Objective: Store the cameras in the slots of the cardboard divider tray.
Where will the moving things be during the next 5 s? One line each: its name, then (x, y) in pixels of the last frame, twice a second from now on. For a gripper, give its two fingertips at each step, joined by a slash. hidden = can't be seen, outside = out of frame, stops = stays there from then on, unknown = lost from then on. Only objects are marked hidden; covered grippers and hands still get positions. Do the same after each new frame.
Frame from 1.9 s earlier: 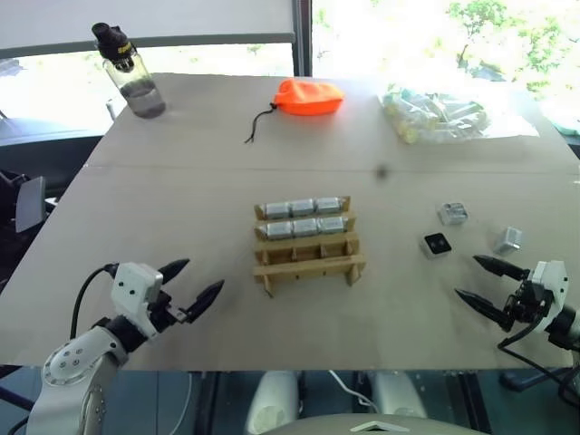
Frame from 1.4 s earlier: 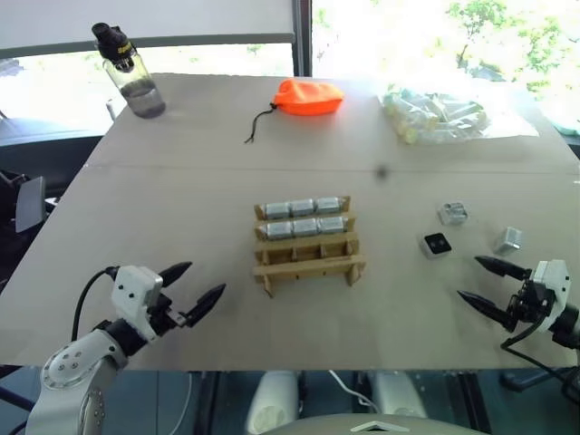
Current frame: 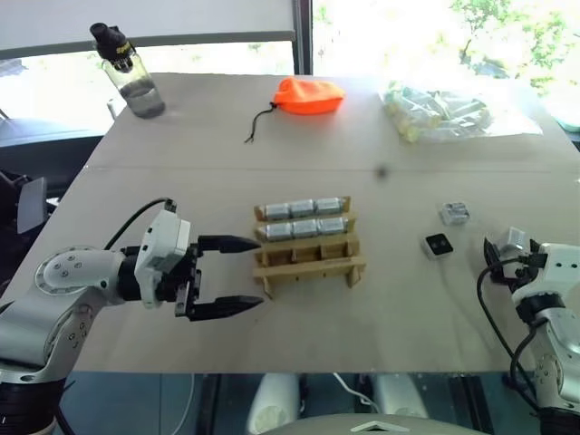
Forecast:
small silver cube camera: (508, 240) (508, 240) (510, 239) (510, 238) (508, 229) (428, 202) (308, 222) (274, 241) (269, 250) (271, 257) (275, 257)
left gripper: (262, 246)/(265, 300) (256, 247)/(258, 300) (254, 247)/(257, 301) (250, 226)/(259, 276) (246, 220)/(257, 269) (231, 222)/(245, 269) (204, 226)/(226, 272) (198, 234)/(223, 279) (197, 235)/(223, 279) (198, 235)/(224, 278) (203, 238)/(226, 283)
right gripper: (529, 238)/(485, 237) (527, 235)/(485, 234) (529, 234)/(485, 232) (529, 234)/(485, 231) (522, 229)/(494, 228) (439, 198)/(424, 209) (311, 210)/(311, 233) (277, 228)/(277, 250) (272, 237)/(272, 259) (274, 244)/(275, 266) (283, 224)/(286, 254)

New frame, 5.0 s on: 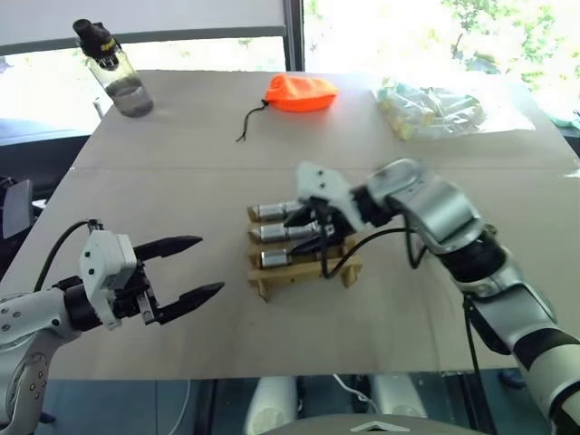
silver cube camera with black face: hidden hidden (428, 243) (429, 243) (391, 234) (343, 222) (297, 225) (291, 236) (292, 240) (299, 242) (304, 247)
left gripper: (203, 238)/(226, 283) (244, 229)/(256, 276) (254, 221)/(262, 268) (254, 225)/(261, 271) (262, 220)/(270, 261) (273, 212)/(282, 249) (280, 208)/(290, 240) (288, 221)/(292, 238) (289, 225)/(292, 240) (293, 228)/(298, 245) (298, 235)/(303, 251)
right gripper: (283, 224)/(286, 254) (395, 217)/(382, 236) (461, 239)/(420, 257) (451, 239)/(414, 254) (403, 225)/(382, 245) (345, 208)/(342, 234) (293, 208)/(303, 235) (285, 219)/(295, 246) (291, 211)/(294, 252) (376, 243)/(373, 292) (432, 266)/(430, 313)

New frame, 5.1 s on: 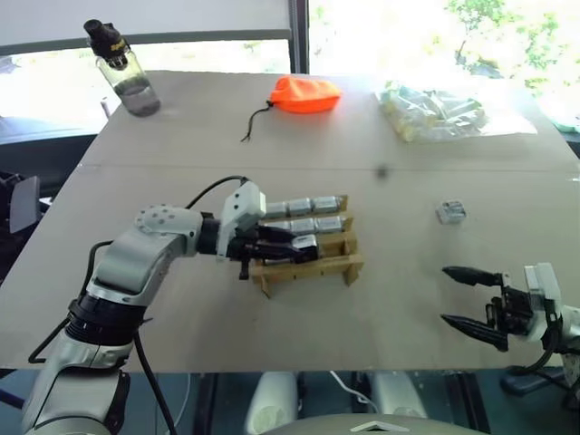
small silver cube camera: (450, 212) (450, 212) (450, 212) (450, 212) (450, 212) (421, 211) (386, 211) (352, 211) (344, 218) (338, 220) (336, 222)
left gripper: (299, 237)/(304, 253) (299, 237)/(304, 254) (304, 231)/(306, 268) (275, 211)/(285, 256) (272, 213)/(284, 256) (282, 206)/(296, 247) (298, 196)/(312, 233) (314, 187)/(329, 220) (320, 195)/(333, 220) (326, 203)/(338, 221) (330, 209)/(342, 223)
right gripper: (441, 269)/(440, 315) (432, 257)/(428, 304) (433, 249)/(428, 295) (462, 220)/(435, 243) (474, 216)/(439, 220) (439, 208)/(415, 220) (397, 202)/(387, 223) (354, 195)/(359, 226) (344, 201)/(351, 229) (337, 202)/(346, 229) (333, 204)/(343, 231)

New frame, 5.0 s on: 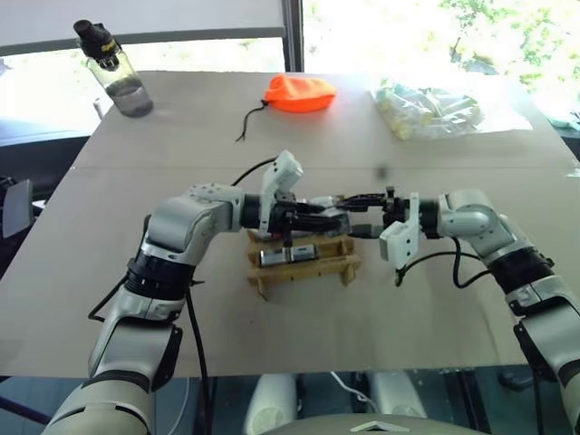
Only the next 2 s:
small silver cube camera: (336, 222) (335, 230) (336, 247) (335, 250) (334, 252)
left gripper: (330, 209)/(342, 223) (330, 218)/(341, 236) (330, 237)/(343, 254) (332, 240)/(340, 261) (337, 237)/(339, 272)
right gripper: (333, 204)/(343, 231) (406, 234)/(405, 282) (441, 252)/(444, 301) (438, 248)/(439, 297) (436, 247)/(435, 295)

